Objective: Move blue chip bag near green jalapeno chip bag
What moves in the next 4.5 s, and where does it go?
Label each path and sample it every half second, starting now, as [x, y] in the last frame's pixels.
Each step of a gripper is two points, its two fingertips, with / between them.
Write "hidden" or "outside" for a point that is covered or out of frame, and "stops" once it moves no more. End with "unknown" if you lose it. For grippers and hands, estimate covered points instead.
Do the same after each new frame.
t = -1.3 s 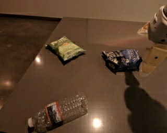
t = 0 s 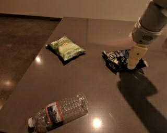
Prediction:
blue chip bag: [124, 60] [124, 60] [124, 60] [122, 59] [118, 55] [109, 51] [99, 46] [91, 47] [88, 50] [88, 51]
robot gripper: [131, 68]/[131, 36] [131, 69]/[132, 43] [130, 69]/[130, 49] [127, 64]/[127, 54] [122, 58]/[123, 53] [112, 54]/[113, 49] [102, 49]/[103, 44] [94, 51]/[95, 46] [90, 54]/[92, 45] [88, 56]/[92, 43]

